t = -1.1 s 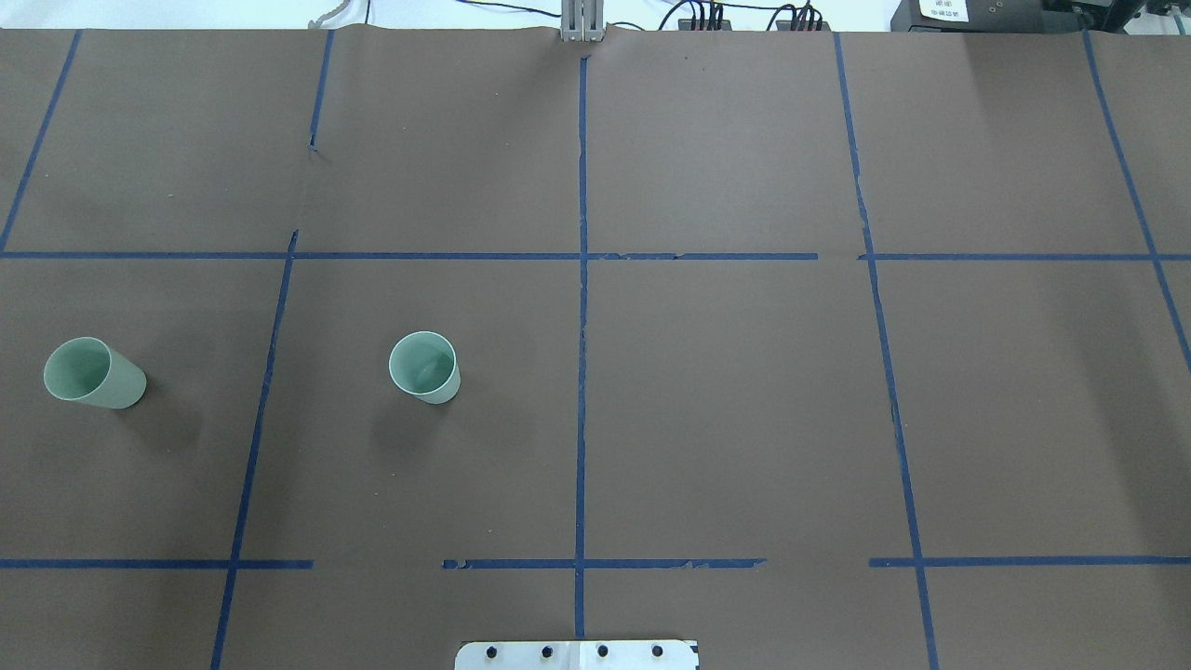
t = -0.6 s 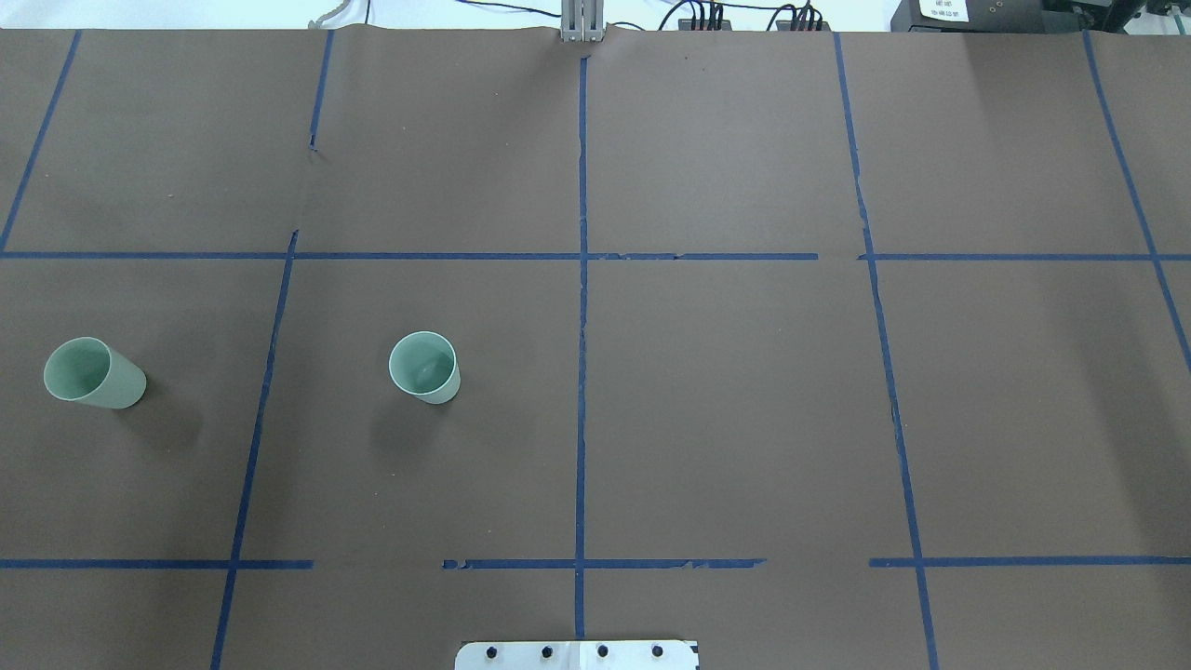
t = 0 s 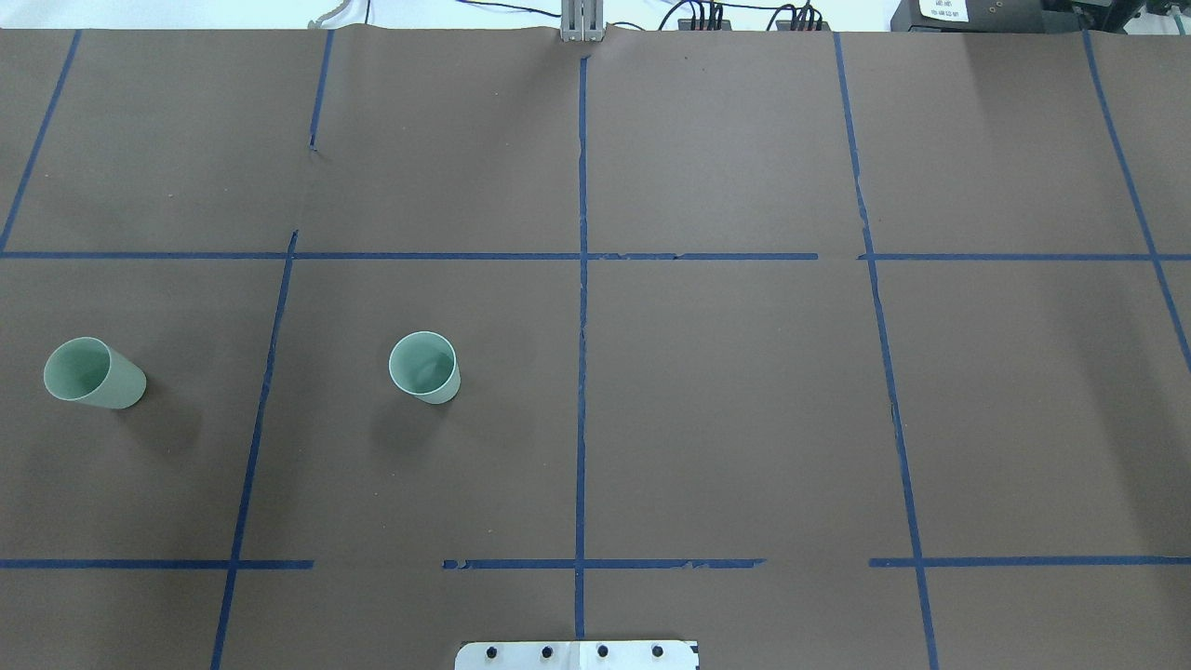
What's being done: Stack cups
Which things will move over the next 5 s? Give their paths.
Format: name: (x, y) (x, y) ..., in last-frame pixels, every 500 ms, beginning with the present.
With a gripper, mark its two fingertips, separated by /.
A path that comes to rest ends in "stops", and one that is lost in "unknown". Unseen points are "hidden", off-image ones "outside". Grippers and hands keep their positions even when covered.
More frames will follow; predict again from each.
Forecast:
mint green cup: (95, 374) (95, 374) (97, 372) (98, 369) (100, 367) (140, 329) (244, 297) (361, 310) (404, 324) (415, 340) (418, 352)
robot's left gripper: outside outside outside/(52, 341) (11, 373)/(81, 364) (53, 369)/(71, 366) (89, 339)/(91, 339) (223, 275)/(225, 274) (335, 315)/(337, 314) (368, 333)/(370, 332) (376, 347)/(378, 346) (365, 366)/(397, 348)

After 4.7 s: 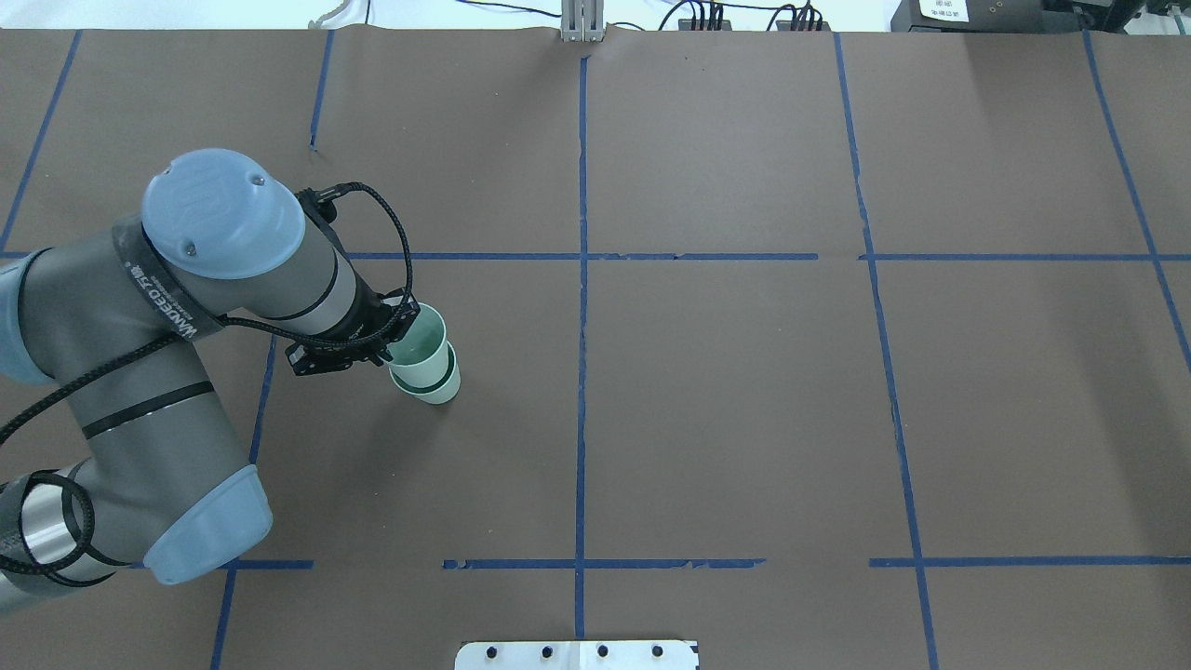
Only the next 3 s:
robot's left gripper: (377, 353)/(380, 352) (346, 367)/(404, 336) (196, 309)/(280, 293) outside/(5, 292) outside outside outside

